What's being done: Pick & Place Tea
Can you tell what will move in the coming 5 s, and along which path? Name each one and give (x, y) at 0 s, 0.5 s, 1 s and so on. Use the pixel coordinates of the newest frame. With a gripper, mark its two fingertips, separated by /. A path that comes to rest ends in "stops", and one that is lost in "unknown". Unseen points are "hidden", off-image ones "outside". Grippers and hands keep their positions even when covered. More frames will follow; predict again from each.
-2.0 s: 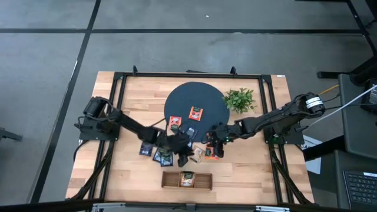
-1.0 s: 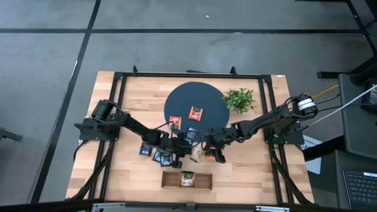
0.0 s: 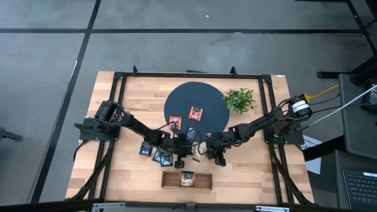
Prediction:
beige tea packet: (199, 154) (200, 154) (199, 153) (199, 151) (199, 150) (199, 149) (199, 147) (198, 146) (196, 144) (195, 142) (192, 134)
robot's left gripper: (191, 154)/(191, 154) (193, 153)/(193, 153) (193, 153)/(193, 153) (194, 153)/(194, 153) (195, 154)/(195, 154) (198, 143)/(198, 145) (194, 141)/(195, 146) (194, 140)/(194, 146) (194, 144)/(194, 145) (193, 145)/(193, 145) (191, 133)/(191, 134)
robot's right gripper: (209, 159)/(208, 155) (209, 158)/(208, 154) (204, 158)/(204, 154) (202, 152)/(202, 149) (202, 151)/(202, 151) (201, 150)/(201, 149) (201, 146)/(201, 146) (201, 147)/(201, 147) (200, 145)/(200, 144) (201, 146)/(201, 145) (200, 143)/(200, 142)

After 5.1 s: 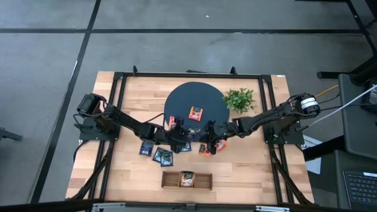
beige tea packet: (191, 132) (188, 119) (186, 113) (186, 112) (187, 112) (190, 114) (191, 119) (188, 125) (189, 128) (188, 130) (187, 139)
robot's left gripper: (190, 131)/(190, 132) (185, 121)/(185, 121) (181, 114)/(181, 114) (184, 113)/(184, 114) (185, 114)/(185, 114) (187, 115)/(188, 120) (185, 117)/(188, 124) (188, 122)/(190, 127) (189, 122)/(190, 126) (190, 126)/(190, 126) (189, 129)/(189, 129)
robot's right gripper: (199, 141)/(200, 140) (192, 128)/(194, 124) (190, 120)/(191, 117) (189, 114)/(190, 111) (190, 113)/(190, 113) (192, 116)/(192, 115) (194, 120)/(194, 120) (193, 126)/(193, 126) (193, 127)/(193, 126) (193, 127)/(193, 126) (195, 133)/(195, 128)

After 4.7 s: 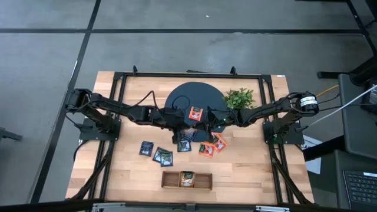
beige tea packet: (188, 131) (187, 145) (186, 159) (187, 169) (188, 175) (187, 176) (187, 177) stops
robot's left gripper: (190, 128)/(190, 128) (189, 134)/(189, 135) (185, 158)/(185, 158) (186, 164)/(186, 164) (191, 173)/(191, 173) (188, 172)/(188, 172) (187, 172)/(187, 173) (187, 171)/(188, 174) (187, 163)/(188, 166) (177, 136)/(177, 139) (172, 131)/(173, 134)
robot's right gripper: (193, 127)/(193, 126) (199, 139)/(199, 133) (202, 140)/(202, 134) (202, 139)/(203, 133) (203, 143)/(204, 137) (204, 144)/(205, 137) (204, 144)/(205, 137) (204, 144)/(205, 137) (204, 144)/(205, 137) (203, 139)/(205, 133) (198, 137)/(200, 130)

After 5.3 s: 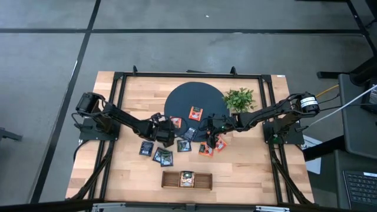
orange tea packet: (175, 123) (175, 123) (174, 122) (173, 121) (174, 126) (177, 136) stops
robot's left gripper: (169, 126)/(170, 129) (173, 128)/(174, 131) (173, 128)/(173, 131) (172, 128)/(172, 128) (173, 133)/(173, 133) (175, 150)/(175, 150) stops
robot's right gripper: (198, 137)/(200, 130) (198, 137)/(199, 130) (198, 137)/(199, 130) (198, 137)/(199, 130) (198, 137)/(199, 130) (201, 145)/(200, 138) (196, 142)/(196, 137) (186, 144)/(187, 139) (183, 138)/(185, 133) (183, 137)/(185, 132) (180, 140)/(181, 135)

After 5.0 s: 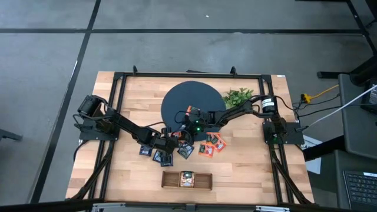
orange tea packet: (176, 137) (177, 138) (180, 139) (185, 134) (195, 133) (203, 126) (212, 117) (219, 110) stops
robot's left gripper: (176, 148)/(176, 148) (176, 147)/(176, 147) (176, 148)/(176, 148) (177, 149)/(178, 150) (184, 147)/(184, 148) (191, 143)/(191, 143) (199, 131)/(199, 131) (204, 117)/(204, 118) (203, 114)/(204, 119) (209, 112)/(210, 119) (213, 110)/(215, 117)
robot's right gripper: (180, 140)/(181, 135) (181, 139)/(181, 138) (183, 139)/(183, 139) (190, 133)/(190, 133) (201, 132)/(201, 132) (208, 125)/(208, 125) (218, 118)/(218, 118) (225, 110)/(225, 110) stops

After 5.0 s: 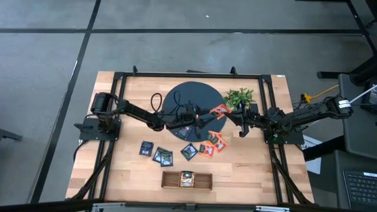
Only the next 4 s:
orange tea packet: (220, 111) (216, 113) (215, 115) (209, 124) (200, 132) (191, 137) stops
robot's left gripper: (213, 110)/(215, 117) (214, 110)/(215, 114) (215, 116)/(215, 117) (209, 124)/(209, 124) (200, 133)/(200, 134) (191, 137)/(191, 137) (186, 141)/(186, 142) (189, 140)/(189, 140) (189, 139)/(189, 139)
robot's right gripper: (225, 113)/(225, 113) (220, 115)/(220, 114) (218, 116)/(218, 116) (217, 123)/(217, 118) (211, 130)/(211, 124) (201, 141)/(200, 136) (195, 141)/(194, 136) stops

